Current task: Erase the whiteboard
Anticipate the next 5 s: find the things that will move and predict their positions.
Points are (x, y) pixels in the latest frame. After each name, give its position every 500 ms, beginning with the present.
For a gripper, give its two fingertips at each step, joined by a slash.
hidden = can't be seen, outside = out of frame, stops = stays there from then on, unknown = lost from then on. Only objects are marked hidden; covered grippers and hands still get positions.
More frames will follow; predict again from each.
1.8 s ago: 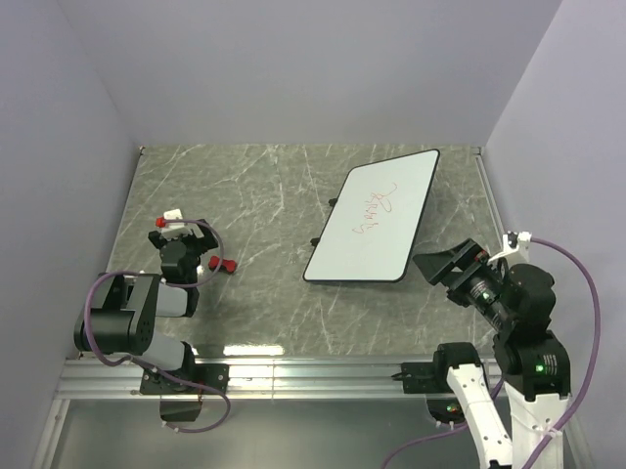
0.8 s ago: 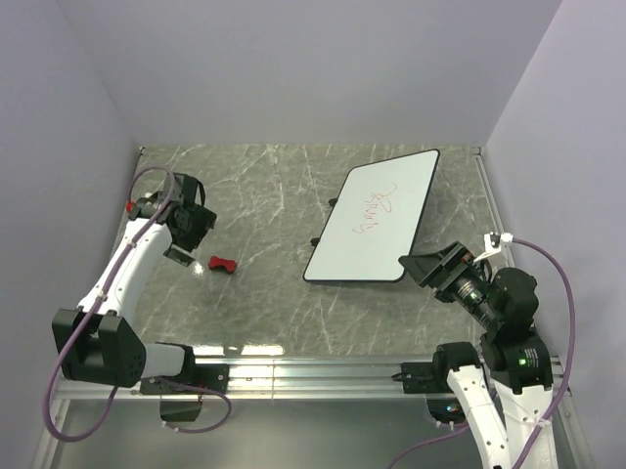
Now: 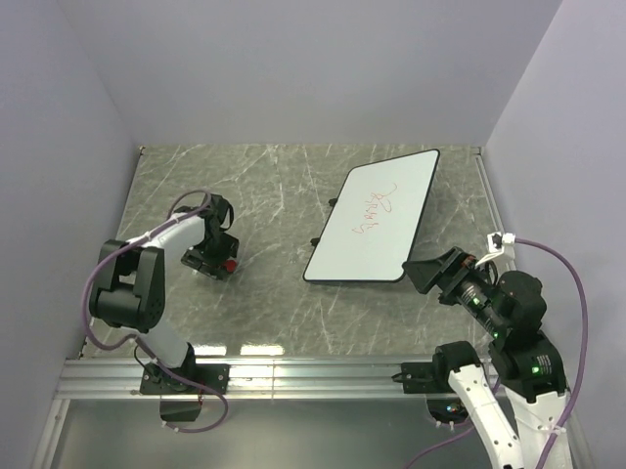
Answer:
red eraser: (223, 265) (249, 237) (306, 193) (341, 186) (370, 200) (373, 204) (353, 213) (369, 237) (347, 247) (326, 243) (363, 205)
black-framed whiteboard: (373, 221) (373, 221) (373, 221) (373, 221) (372, 219) (372, 219) (368, 220) (361, 225) (359, 227) stops
robot's left gripper: (220, 277)/(232, 257) (232, 260)/(232, 259) (318, 187)/(318, 187) (343, 193)/(344, 193) (367, 209)/(367, 209) (378, 211)/(379, 211) (344, 221)/(345, 221) (375, 246)/(375, 246) (355, 257)/(355, 257) (326, 252)/(326, 252) (375, 198)/(375, 198)
robot's right gripper: (405, 261)/(428, 269) (409, 242)/(436, 250) (398, 200)/(427, 217) (403, 205)/(431, 221) (404, 211)/(413, 217) (405, 212)/(411, 215) (396, 213)/(402, 215) (386, 214)/(390, 216) stops

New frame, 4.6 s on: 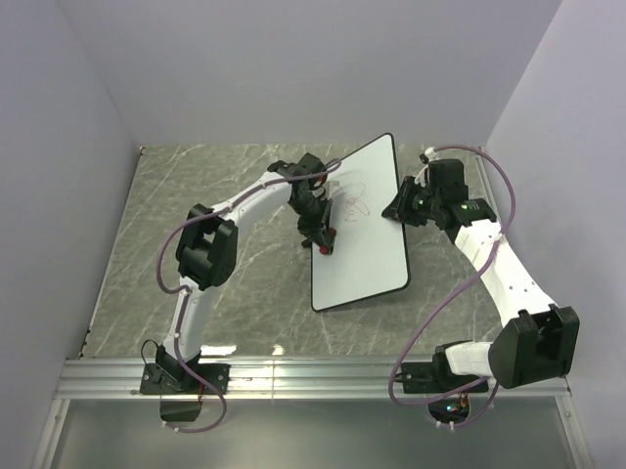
red eraser: (327, 241) (371, 197) (336, 204) (360, 216) (354, 220) (336, 219) (372, 205) (382, 194) (347, 196) (367, 197) (380, 198)
black-framed whiteboard: (359, 227) (356, 229) (355, 230) (357, 232) (357, 233) (356, 234) (356, 236) stops
robot's left gripper: (329, 247)/(330, 247) (377, 198)/(377, 198) (337, 213)/(337, 213) (356, 222)/(357, 222) (365, 231)/(366, 232) (329, 227)/(330, 227) (371, 212)/(371, 212) (391, 205)/(391, 206) (337, 205)/(338, 205) (365, 207)/(365, 207) (383, 207)/(383, 207)
robot's right gripper: (383, 214)/(388, 215) (384, 219)/(388, 220) (385, 221)/(389, 223) (385, 224)/(389, 226) (386, 228)/(392, 230) (385, 228)/(391, 230) (385, 232)/(391, 234) (386, 238)/(394, 240) (383, 236)/(391, 238) (382, 237)/(390, 240) (384, 242)/(392, 244)

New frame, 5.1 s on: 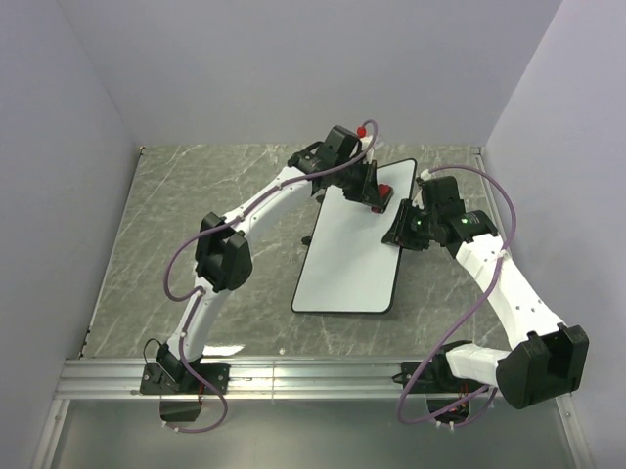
red eraser: (381, 198) (354, 186) (389, 186) (377, 187) (357, 186) (378, 187) (371, 188) (302, 190) (221, 191) (210, 232) (215, 245)
black-framed whiteboard: (355, 239) (354, 239) (354, 240) (354, 240) (353, 239) (354, 239) (353, 239) (345, 234) (341, 228) (337, 213) (335, 204)
robot's left gripper: (380, 206)/(380, 206) (355, 194)/(355, 194) (396, 195)/(396, 195) (376, 192)/(376, 192) (353, 194)/(353, 194) (381, 195)/(382, 195) (380, 195)/(380, 195) (303, 193)/(304, 193) (226, 181)/(226, 181) (210, 236)/(214, 233) (209, 251)/(224, 243)
robot's right gripper: (384, 241)/(392, 244) (382, 239)/(390, 242) (382, 241)/(390, 243) (382, 241)/(390, 244) (381, 239)/(389, 241) (381, 240)/(389, 243) (382, 242)/(390, 244) (372, 231)/(380, 233) (367, 219)/(373, 220) (360, 200)/(363, 201) (356, 187)/(357, 188)

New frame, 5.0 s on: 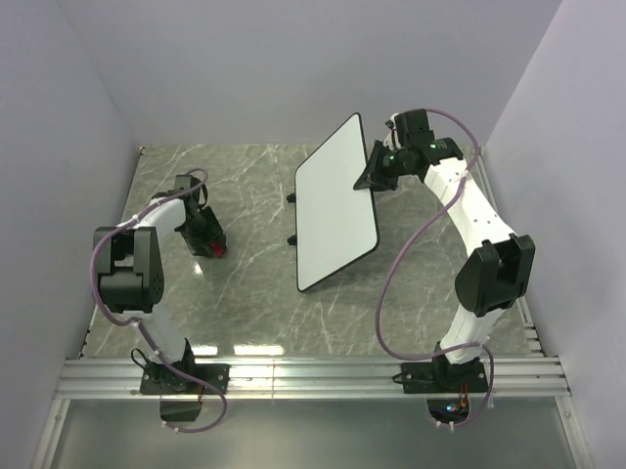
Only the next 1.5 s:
black-framed whiteboard: (335, 203) (342, 210) stops
robot's left gripper: (209, 254)/(224, 245) (206, 251)/(222, 243) (202, 233)/(230, 218) (174, 201)/(202, 180)
robot's right gripper: (356, 187)/(357, 187) (350, 188)/(375, 200) (383, 181)/(411, 194) (425, 218)/(453, 226)

